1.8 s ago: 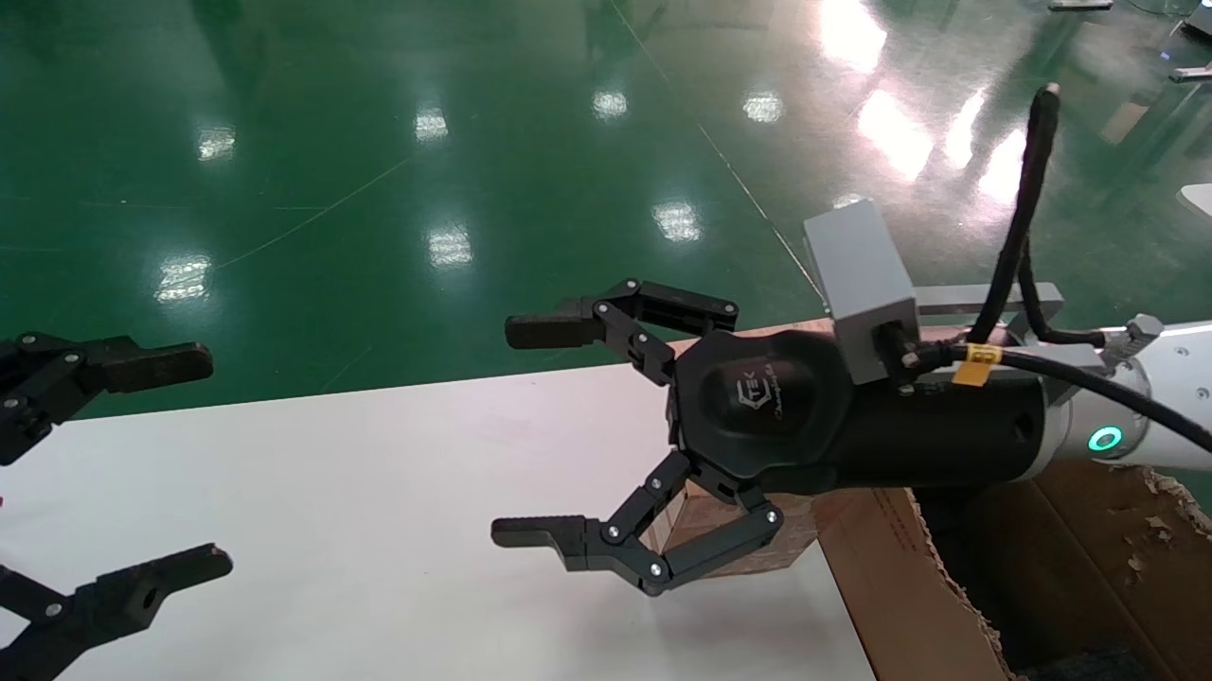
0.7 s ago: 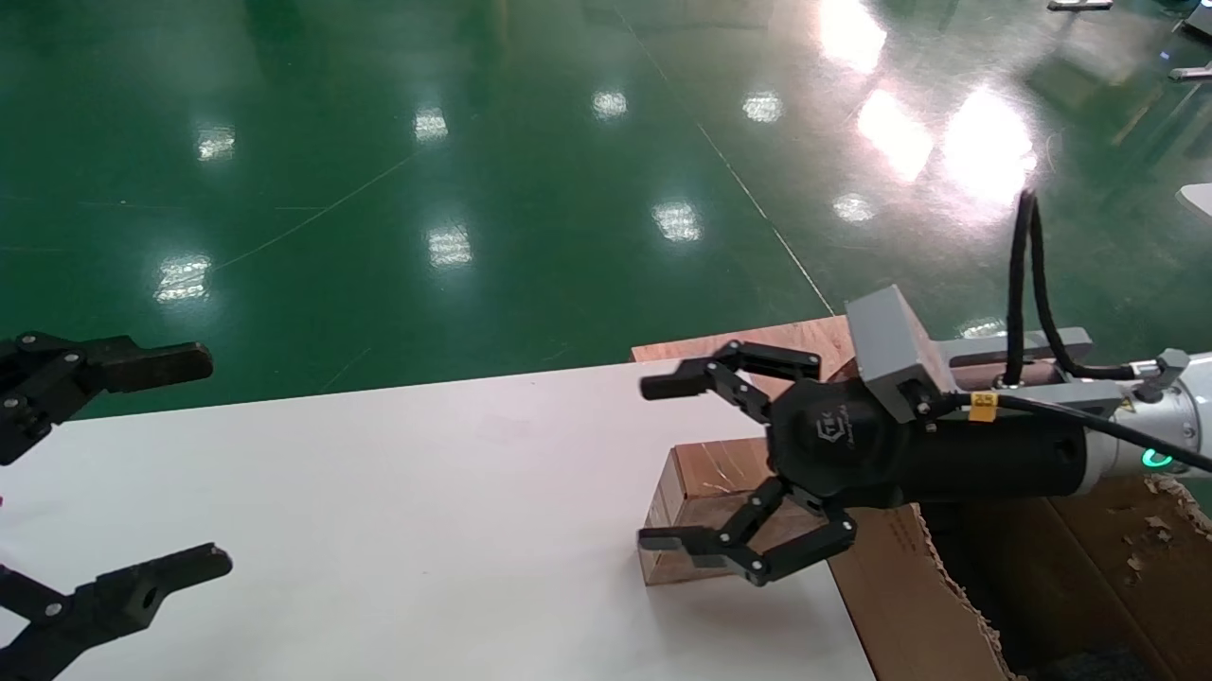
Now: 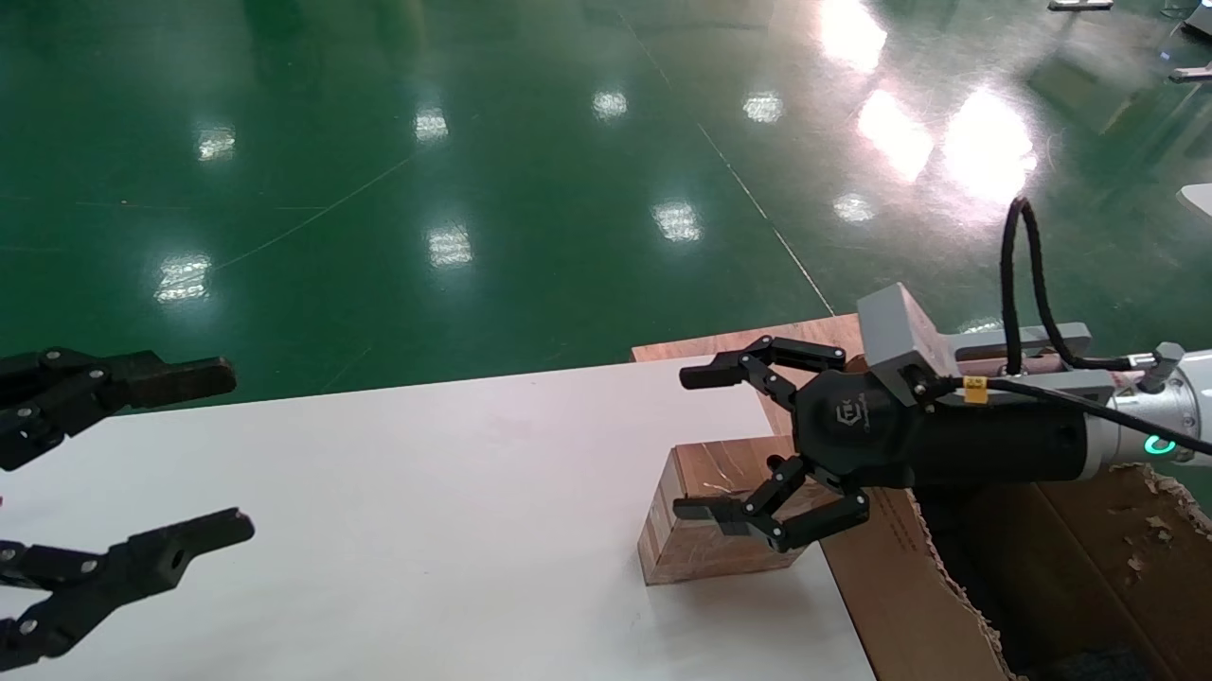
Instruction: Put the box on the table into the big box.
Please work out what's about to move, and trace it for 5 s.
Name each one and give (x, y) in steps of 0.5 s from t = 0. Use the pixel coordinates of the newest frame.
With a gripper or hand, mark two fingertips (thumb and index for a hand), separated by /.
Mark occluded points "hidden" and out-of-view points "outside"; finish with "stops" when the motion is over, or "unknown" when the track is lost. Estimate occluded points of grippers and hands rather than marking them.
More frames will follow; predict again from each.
small brown cardboard box with a hole: (746, 505) (746, 505) (746, 505) (746, 505) (746, 505) (746, 504) (746, 503) (745, 497) (788, 391) (952, 239) (1102, 251)
robot's left gripper: (111, 528)/(102, 385) (132, 484)/(126, 413) (137, 455)/(135, 437) (137, 450)/(136, 441) (137, 450)/(136, 441) (137, 455)/(135, 436) (132, 484)/(126, 412) (111, 528)/(101, 385) (94, 549)/(85, 374) stops
robot's right gripper: (678, 498)/(682, 396) (710, 499)/(712, 401) (746, 502)/(747, 412) (761, 502)/(763, 417) (766, 505)/(768, 421) (765, 503)/(767, 421) (760, 497)/(762, 429) (754, 479)/(755, 441) (794, 364)/(802, 333) (972, 131)/(997, 98) outside

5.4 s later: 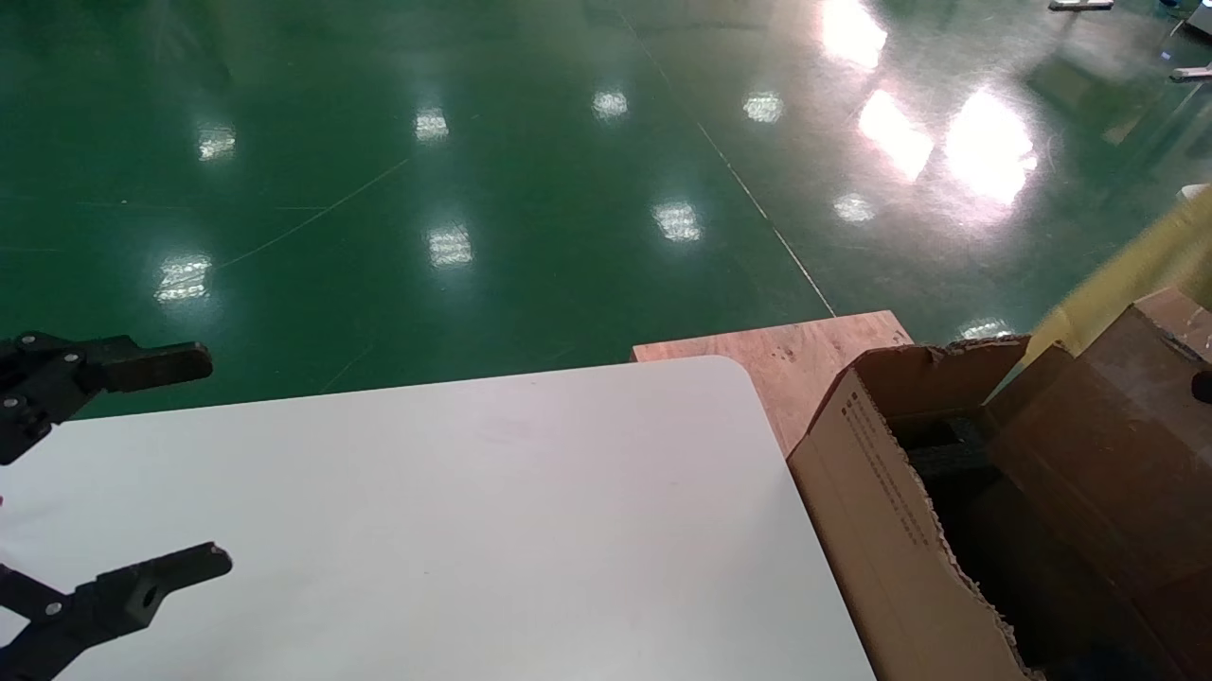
small brown cardboard box with a hole: (1132, 439) (1138, 435) (1136, 424) (1129, 473) (1113, 501) (1100, 513) (1091, 515) (1083, 519) (1081, 528) (1080, 539) (1079, 549)
passerby's hand: outside (1023, 87)/(1026, 112) (1096, 45)/(1106, 57) outside outside outside outside outside outside outside outside
robot's right gripper: outside outside outside (1198, 434)/outside (1192, 462)/outside (1169, 467)/(1205, 462) (1135, 463)/(1167, 458) (1117, 470)/(1149, 465) (1104, 489)/(1135, 485) (1096, 512)/(1126, 508) (1098, 522)/(1127, 518)

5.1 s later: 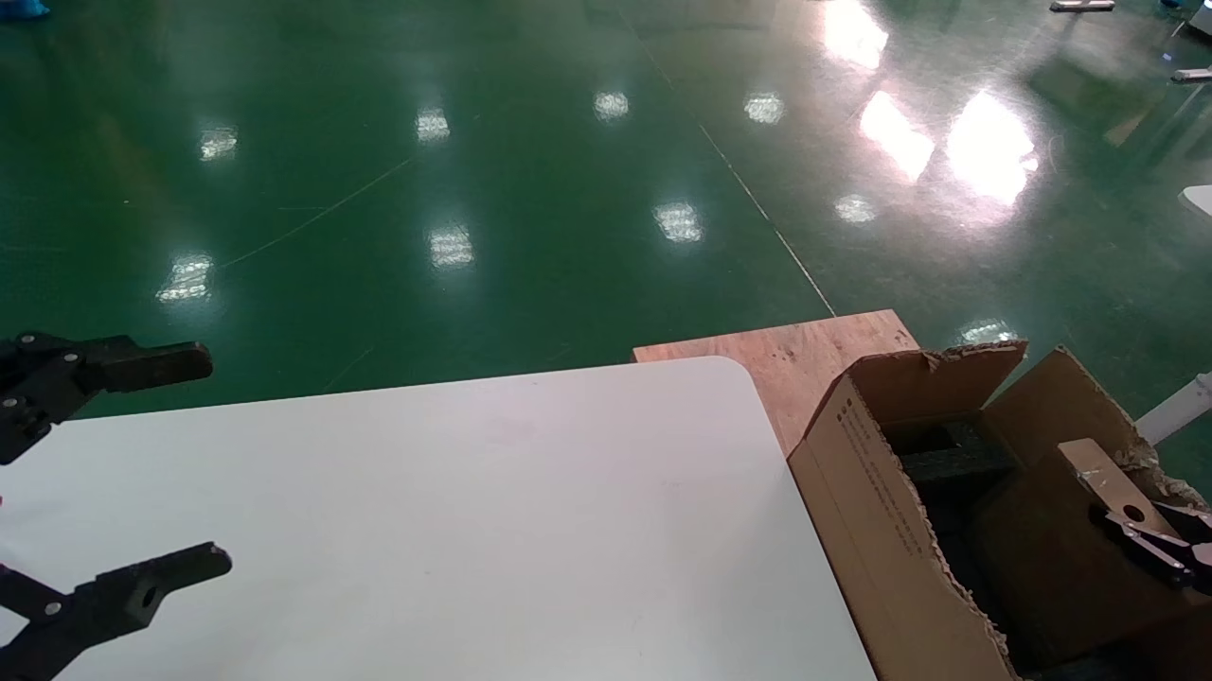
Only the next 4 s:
small brown cardboard box with a hole: (1079, 550) (1053, 573) (1025, 596) stops
robot's right gripper: (1097, 522)/(1127, 518) (1094, 526)/(1129, 520) (1082, 522)/(1139, 512) (1020, 441)/(1086, 412) (983, 339)/(1052, 291) (982, 325)/(1050, 272) (903, 276)/(957, 202) (732, 299)/(762, 206) (568, 398)/(583, 277)

